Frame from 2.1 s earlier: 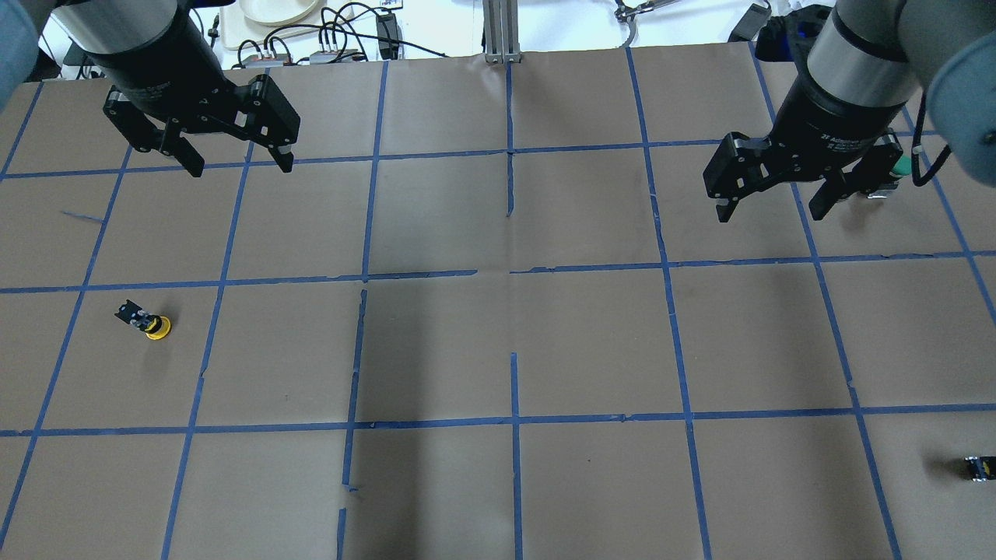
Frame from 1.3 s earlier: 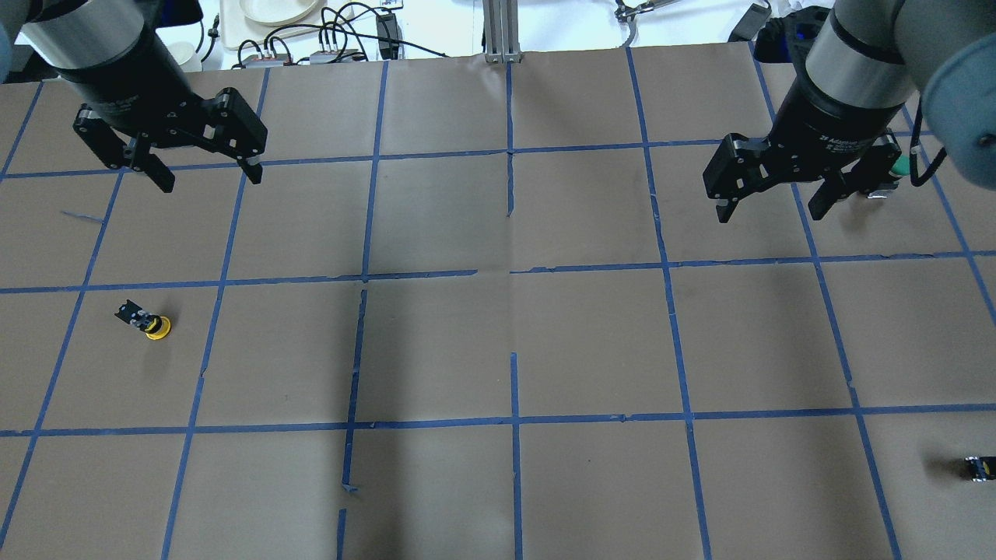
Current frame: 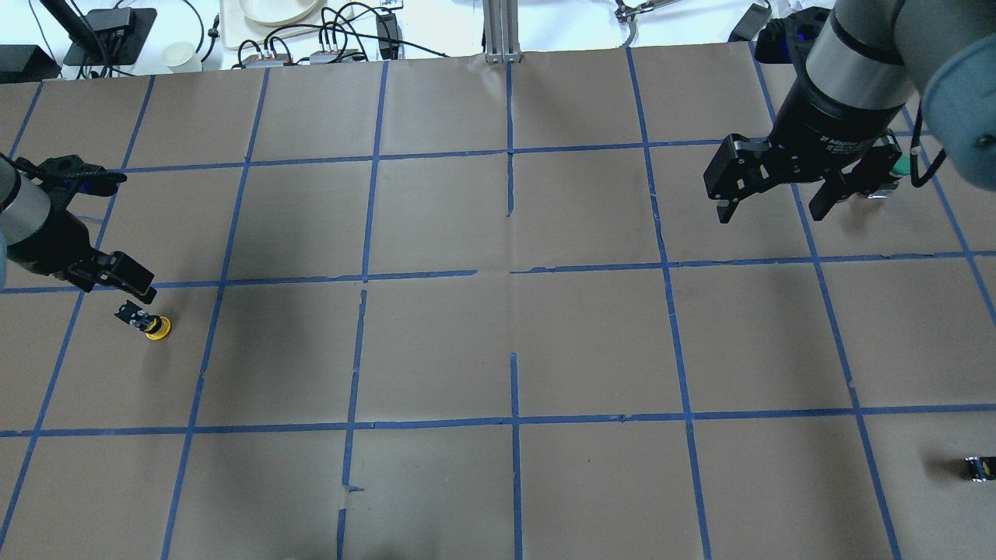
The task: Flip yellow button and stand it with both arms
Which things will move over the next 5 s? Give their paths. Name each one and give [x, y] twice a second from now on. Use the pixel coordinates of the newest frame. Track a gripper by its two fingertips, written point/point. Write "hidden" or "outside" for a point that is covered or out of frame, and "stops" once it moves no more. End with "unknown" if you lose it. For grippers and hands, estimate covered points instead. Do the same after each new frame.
yellow push button: [145, 320] [145, 320] [145, 320] [145, 320] [145, 320] [145, 313] [199, 279] [315, 225] [419, 172] [461, 134] [503, 96]
robot's left gripper: [91, 285]/[148, 295] [88, 298]/[136, 316] [106, 309]/[145, 331] [112, 309]/[148, 330] [117, 307]/[149, 326] [121, 305]/[139, 316] [156, 276]/[175, 284] [299, 217]/[316, 216] [427, 167]/[441, 151] [487, 131]/[495, 101] [506, 105]/[508, 67]
robot's right gripper: [724, 215]/[809, 213] [724, 215]/[809, 213] [724, 216]/[809, 214] [726, 216]/[811, 216] [737, 212]/[824, 218] [739, 210]/[827, 221] [741, 215]/[830, 229] [712, 205]/[794, 239] [654, 125]/[703, 201] [625, 53]/[652, 154] [604, 26]/[624, 135]

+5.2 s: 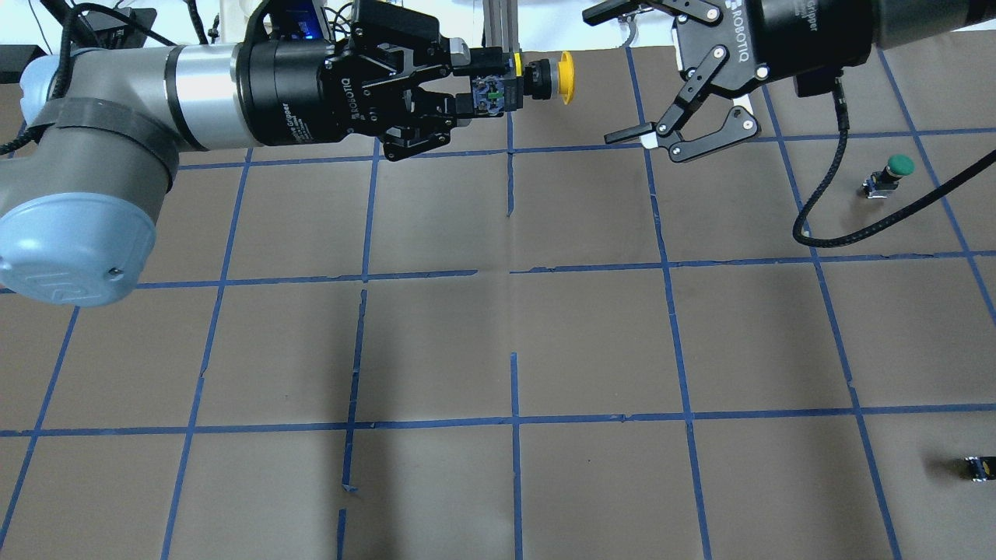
yellow push button: [520, 81] [520, 81] [520, 81] [520, 81] [522, 78] [524, 74] [527, 69] [597, 89] [670, 133] [734, 200] [849, 247]
robot's left gripper: [507, 101]/[508, 64] [507, 99]/[508, 62] [507, 99]/[508, 62] [507, 100]/[508, 63] [507, 101]/[508, 64] [507, 103]/[508, 66] [501, 118]/[503, 54] [483, 142]/[493, 61] [435, 189]/[471, 137] [322, 208]/[381, 183] [247, 195]/[320, 182]
robot's right gripper: [583, 26]/[603, 136] [559, 32]/[581, 143] [554, 30]/[572, 136] [551, 31]/[565, 129] [544, 50]/[552, 111] [541, 53]/[547, 102] [546, 47]/[552, 96] [619, 40]/[625, 85] [685, 107]/[701, 143] [738, 174]/[763, 199] [847, 226]/[877, 244]

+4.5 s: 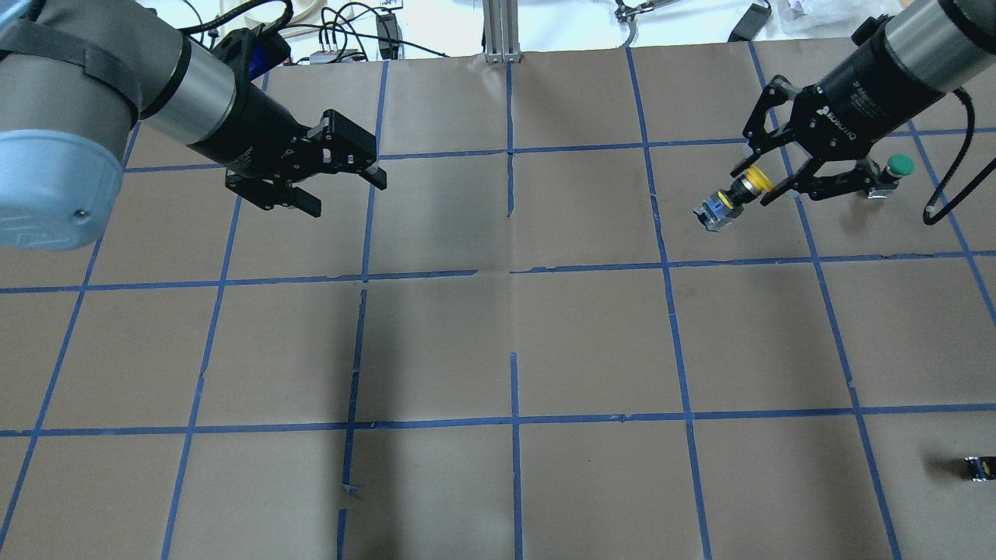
yellow push button: [733, 199] [848, 247] [914, 266] [932, 280] hidden hidden [935, 308] stops
robot's left gripper: [323, 208]/[382, 183] [247, 195]/[320, 182] [216, 193]/[296, 191] [233, 197]/[311, 195] [234, 192]/[311, 192] [233, 191]/[311, 191] [229, 193]/[307, 193] [223, 186]/[302, 185] [221, 183]/[300, 182] stops
robot's right gripper: [737, 174]/[763, 198] [846, 226]/[876, 243] [909, 247]/[940, 261] [926, 258]/[956, 272] [931, 266]/[960, 281] [930, 276]/[957, 292] [930, 282]/[958, 298] [921, 272]/[978, 304] [922, 267]/[992, 301] [893, 239]/[972, 266] [804, 203]/[887, 219]

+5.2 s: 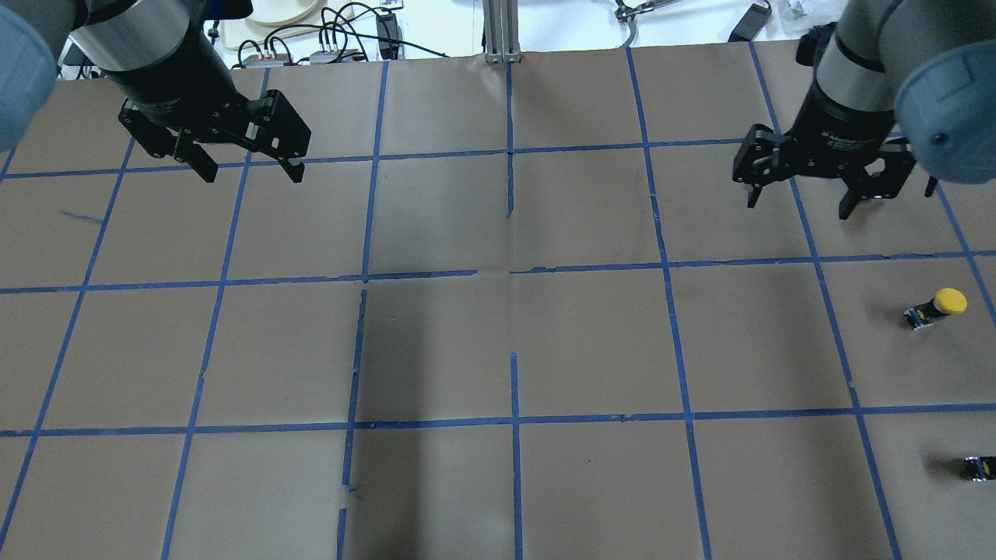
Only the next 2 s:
robot's right gripper: [754, 201]/[838, 212] [697, 220]/[785, 229] [700, 229]/[788, 239] stops

